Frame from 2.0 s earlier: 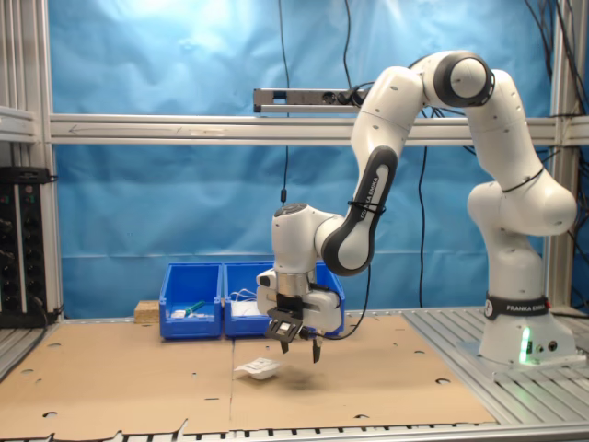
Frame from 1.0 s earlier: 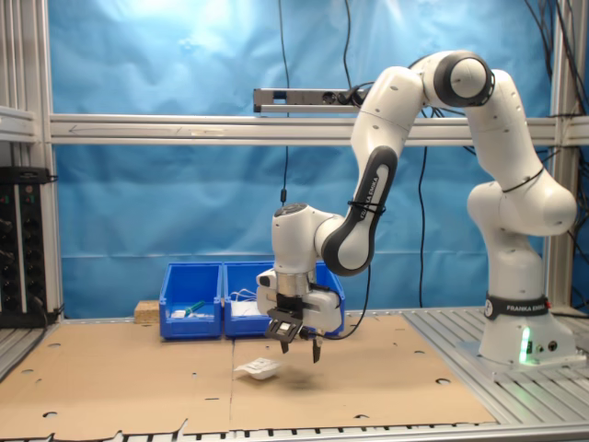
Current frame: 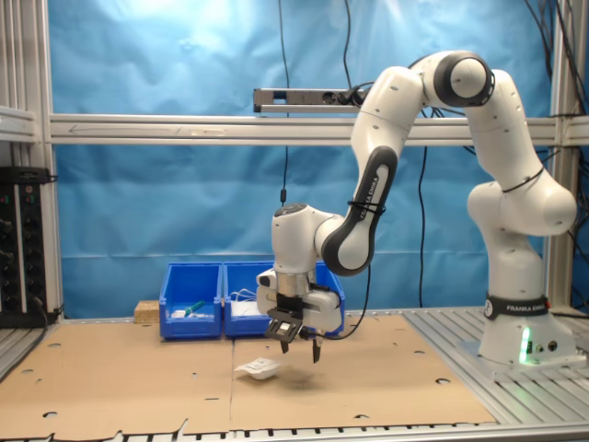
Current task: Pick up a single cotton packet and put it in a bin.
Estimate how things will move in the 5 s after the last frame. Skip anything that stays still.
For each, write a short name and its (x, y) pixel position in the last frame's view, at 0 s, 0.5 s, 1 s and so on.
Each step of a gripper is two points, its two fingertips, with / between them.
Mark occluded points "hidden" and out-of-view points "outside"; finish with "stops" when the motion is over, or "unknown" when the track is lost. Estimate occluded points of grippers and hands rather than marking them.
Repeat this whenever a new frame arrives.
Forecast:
gripper: (286, 352)/(316, 361) (286, 352)/(316, 361) (286, 352)/(316, 361) (286, 352)/(316, 361) (286, 352)/(316, 361) (286, 351)/(315, 360) (286, 351)/(315, 360) (281, 343)/(310, 353) (278, 332)/(308, 341) (266, 307)/(297, 317) (252, 294)/(282, 305)

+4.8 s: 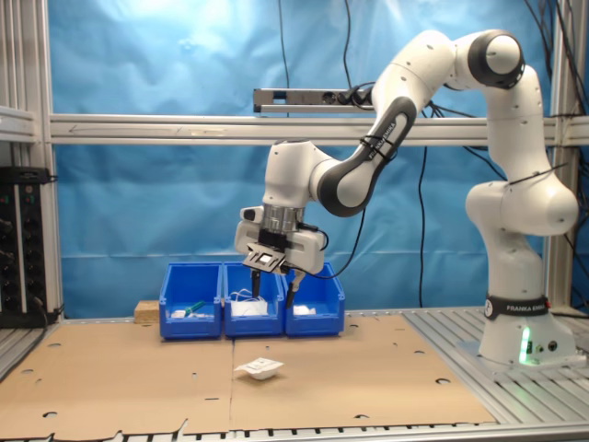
gripper: (256, 297)/(287, 308) (251, 296)/(281, 307) (251, 297)/(282, 308) (247, 297)/(277, 308) (250, 321)/(278, 332) (255, 340)/(281, 350) (252, 354)/(278, 364) (257, 366)/(282, 376) stops

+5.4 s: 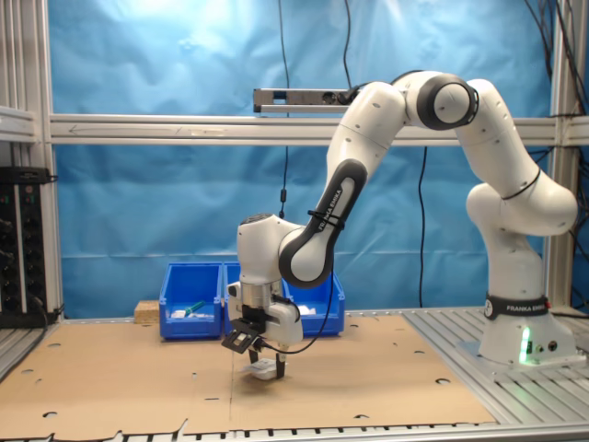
white cotton packet: (263, 368) (263, 368) (263, 368) (261, 366) (259, 364) (258, 363) (257, 362) (257, 351) (265, 311) (273, 270) (283, 237)
gripper: (256, 365)/(281, 376) (256, 365)/(281, 376) (256, 365)/(281, 376) (260, 367)/(276, 374) (266, 370)/(270, 372) (267, 370)/(270, 372) (267, 370)/(270, 372) (261, 362)/(264, 363) (252, 314)/(256, 316) (264, 264)/(267, 266) (289, 247)/(292, 248)

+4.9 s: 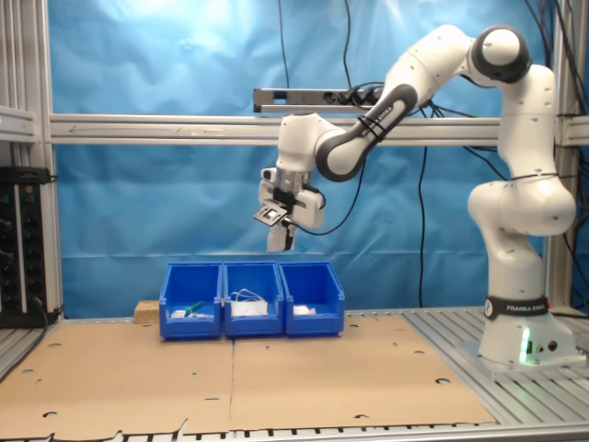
white cotton packet: (279, 238) (297, 236) (304, 238) (305, 238) (305, 238) (311, 264) (316, 290) (321, 310) stops
gripper: (284, 248)/(286, 249) (305, 247)/(308, 248) (310, 247)/(313, 248) (310, 247)/(313, 248) (311, 247)/(313, 248) (311, 247)/(314, 248) (307, 244)/(318, 250) stops

